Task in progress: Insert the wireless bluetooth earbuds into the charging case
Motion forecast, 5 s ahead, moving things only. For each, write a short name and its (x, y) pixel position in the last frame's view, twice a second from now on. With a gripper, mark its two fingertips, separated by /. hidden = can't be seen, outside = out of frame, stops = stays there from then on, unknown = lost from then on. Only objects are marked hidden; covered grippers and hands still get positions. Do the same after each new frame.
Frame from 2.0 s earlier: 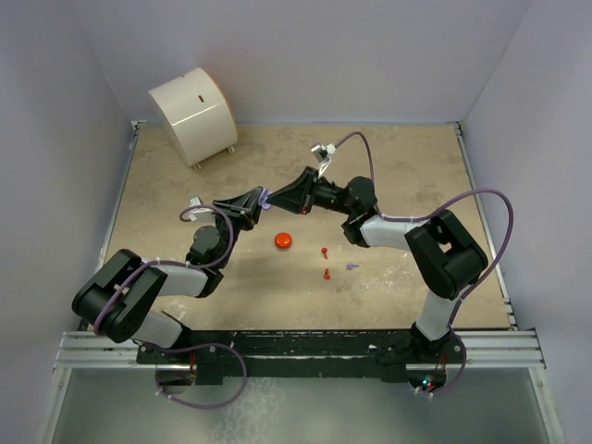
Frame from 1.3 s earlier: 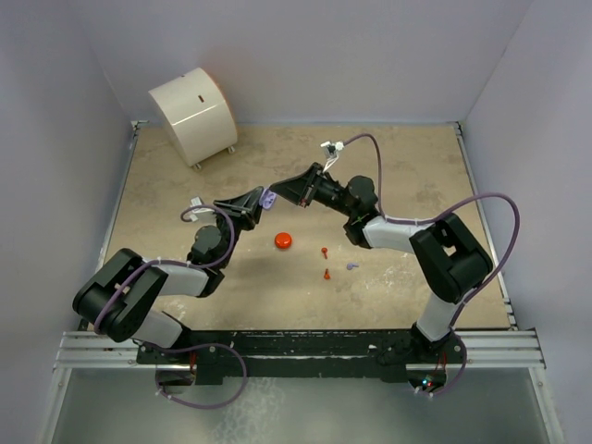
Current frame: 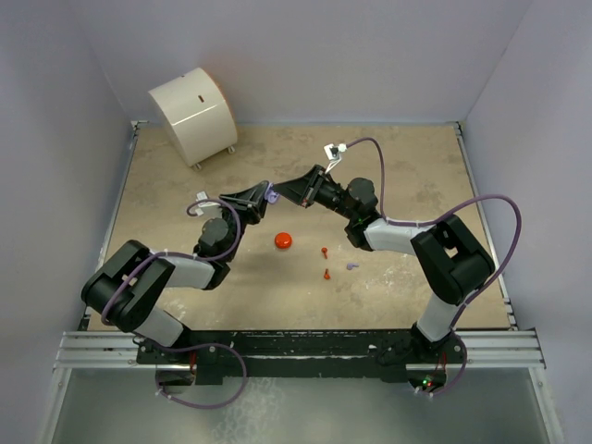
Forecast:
purple charging case: (271, 193) (271, 192) (271, 190) (271, 189) (271, 189) (271, 189) (271, 189) (271, 190) (269, 195) (267, 202) (267, 209)
purple earbud: (273, 191) (273, 191) (273, 189) (273, 189) (273, 189) (273, 189) (273, 189) (273, 189) (271, 194) (269, 201) (270, 207)
robot's left gripper: (268, 186)/(267, 182) (269, 184)/(267, 181) (269, 182)/(268, 178) (269, 181)/(268, 178) (269, 181)/(268, 177) (270, 180)/(268, 176) (270, 180)/(268, 176) (269, 182)/(268, 178) (267, 187)/(266, 184) (265, 195)/(264, 191) (265, 202)/(264, 198)
robot's right gripper: (274, 186)/(275, 185) (273, 186)/(274, 186) (272, 187)/(273, 186) (272, 187)/(273, 186) (272, 187)/(273, 186) (272, 186)/(273, 186) (272, 187)/(273, 186) (272, 188)/(273, 188) (271, 192)/(273, 192) (270, 198)/(271, 199) (272, 203)/(273, 204)

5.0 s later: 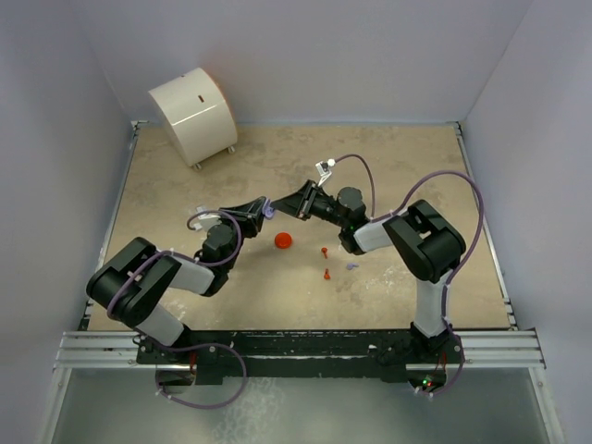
robot's right gripper: (272, 203)/(273, 204) (273, 202)/(275, 203) (279, 196)/(284, 196) (279, 191)/(299, 188) (286, 198)/(312, 195) (283, 199)/(309, 195) (281, 200)/(307, 196) (279, 200)/(305, 195) (277, 200)/(303, 195) (280, 202)/(306, 197) (296, 213)/(322, 214)

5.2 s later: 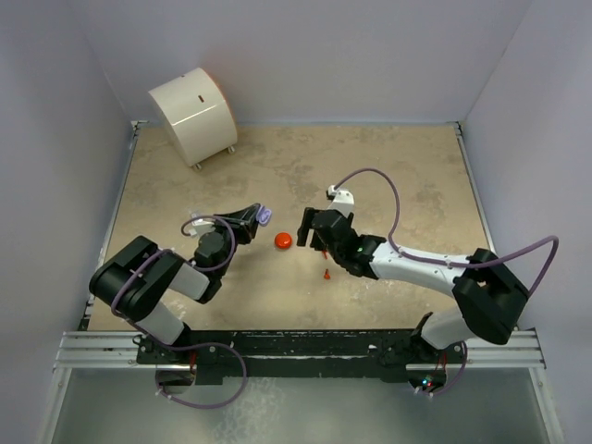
robot's right gripper: (299, 231)/(325, 233) (313, 270)/(340, 275) (319, 275)/(349, 285) (326, 258)/(355, 271) (324, 259)/(353, 271) (323, 255)/(352, 266) (325, 256)/(350, 265) (331, 261)/(351, 269) (328, 257)/(346, 265) (338, 261)/(356, 271) (332, 262)/(354, 273)

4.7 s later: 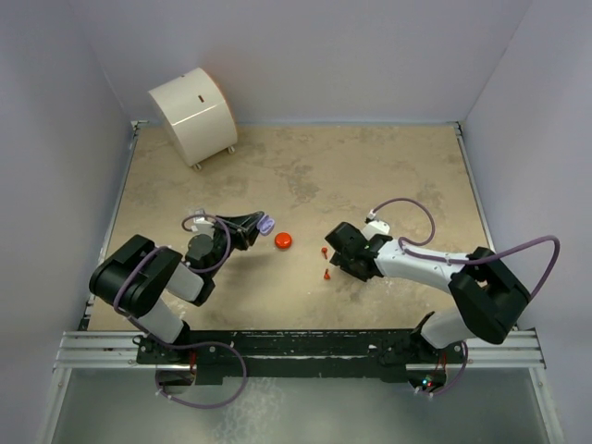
purple charging case: (265, 225) (264, 221) (259, 218) (256, 216) (254, 216) (253, 217) (251, 219) (248, 219) (246, 219) (242, 219) (239, 219)
purple earbud: (268, 223) (266, 219) (262, 216) (259, 215) (256, 214) (255, 215) (254, 217) (251, 217) (249, 217) (245, 217) (241, 217)
robot's left gripper: (264, 217)/(262, 213) (262, 214)/(260, 210) (257, 210)/(256, 206) (254, 209)/(253, 205) (252, 208)/(250, 204) (250, 210)/(249, 206) (248, 212)/(247, 208) (245, 212)/(244, 208) (243, 212)/(241, 208) (239, 212)/(237, 208) (235, 212)/(233, 208)
robot's right gripper: (339, 260)/(357, 270) (319, 262)/(343, 273) (322, 257)/(345, 270) (329, 251)/(352, 266) (333, 249)/(356, 263) (328, 258)/(352, 269) (328, 260)/(351, 271) (329, 259)/(350, 268) (330, 259)/(350, 267) (332, 262)/(352, 267) (336, 263)/(353, 266)

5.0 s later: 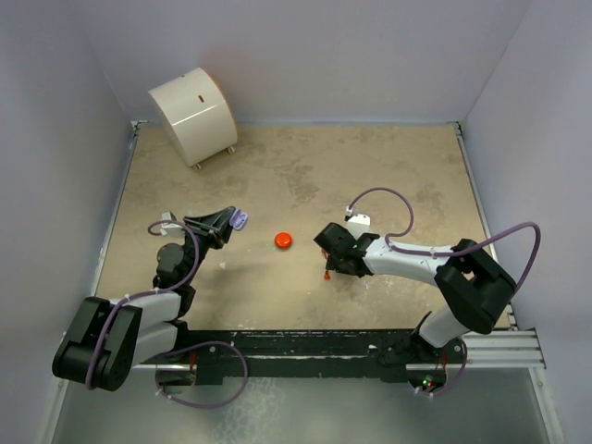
purple charging case: (239, 219) (239, 220) (239, 221) (239, 222) (239, 218) (239, 213) (241, 208) (243, 205) (248, 202) (254, 198) (258, 198)
purple earbud: (241, 217) (241, 218) (241, 219) (241, 220) (241, 216) (242, 211) (244, 206) (246, 203) (251, 200) (257, 196) (261, 197)
robot's left gripper: (235, 211)/(233, 208) (235, 213)/(234, 209) (235, 213)/(234, 209) (235, 213)/(234, 209) (235, 213)/(234, 209) (234, 202)/(234, 198) (237, 202)/(237, 198) (238, 198)/(238, 195) (245, 196)/(245, 192) (251, 191)/(251, 187) (255, 190)/(255, 187)
robot's right gripper: (336, 263)/(354, 266) (340, 263)/(350, 265) (341, 263)/(347, 264) (342, 263)/(346, 264) (306, 207)/(310, 208) (287, 180)/(290, 181) (276, 184)/(279, 184) (273, 185)/(275, 185) (275, 184)/(275, 185) (277, 182)/(277, 184) (277, 180)/(277, 182)

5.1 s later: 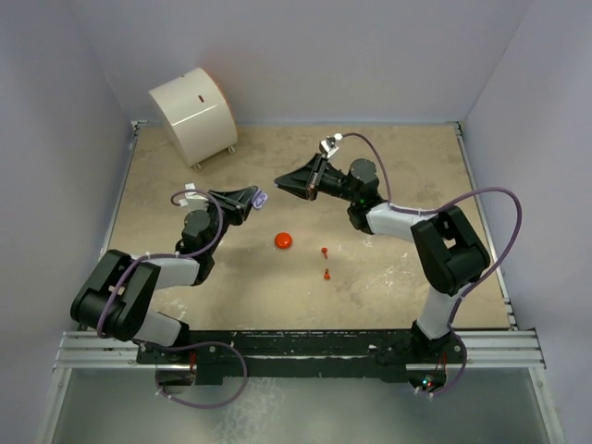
purple charging case: (259, 199) (263, 196) (266, 194) (268, 190) (269, 188) (269, 188) (270, 188) stops
purple earbud: (262, 197) (265, 194) (269, 192) (271, 189) (271, 187) (272, 187) (273, 187) (274, 187) (274, 187) (275, 189) (273, 191)
robot's left gripper: (256, 191)/(256, 188) (259, 188)/(259, 184) (264, 186)/(264, 182) (266, 180)/(266, 177) (266, 179)/(266, 176) (268, 179)/(268, 176) (268, 179)/(268, 176) (269, 179)/(269, 176) (269, 178)/(268, 175) (269, 181)/(269, 178) (268, 184)/(268, 181)

